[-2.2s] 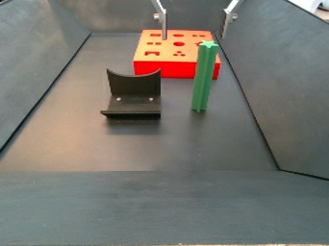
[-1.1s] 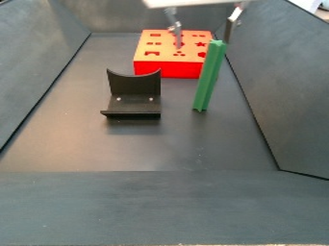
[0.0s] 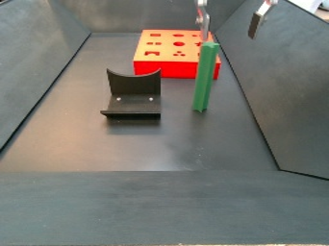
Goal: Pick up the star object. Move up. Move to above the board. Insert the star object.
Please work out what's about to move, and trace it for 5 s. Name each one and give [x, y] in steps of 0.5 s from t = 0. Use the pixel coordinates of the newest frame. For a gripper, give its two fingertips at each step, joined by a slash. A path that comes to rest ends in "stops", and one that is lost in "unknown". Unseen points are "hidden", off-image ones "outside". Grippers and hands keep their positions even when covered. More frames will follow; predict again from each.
green star-shaped peg: [205, 77] [205, 77] [205, 77] [205, 77] [203, 77] [203, 76] [205, 72] [217, 55] [228, 38] [235, 21] [219, 7]
gripper: [206, 40]/[248, 38] [200, 26]/[245, 27] [188, 44]/[231, 45] [187, 63]/[227, 63] [196, 65]/[213, 65] [196, 63]/[213, 63] [194, 63]/[212, 63] [198, 41]/[217, 41] [217, 22]/[240, 24] outside outside

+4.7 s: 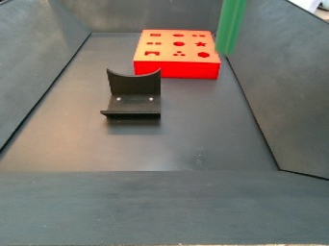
green star-shaped peg: [232, 14] [210, 3] [194, 1] hidden hidden hidden hidden hidden [199, 4] [200, 6] [201, 9]

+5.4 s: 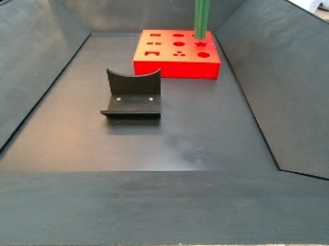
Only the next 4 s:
green star-shaped peg: [202, 11] [203, 14] [204, 17] [203, 18] [203, 18] [202, 19] [202, 20] [202, 22] [202, 27]
gripper: outside [197, 0]/[211, 1] [198, 2]/[211, 3] [198, 2]/[210, 4] [198, 2]/[210, 4] [197, 2]/[209, 4] [197, 3]/[209, 5] [198, 9]/[209, 11] [199, 15]/[210, 18]

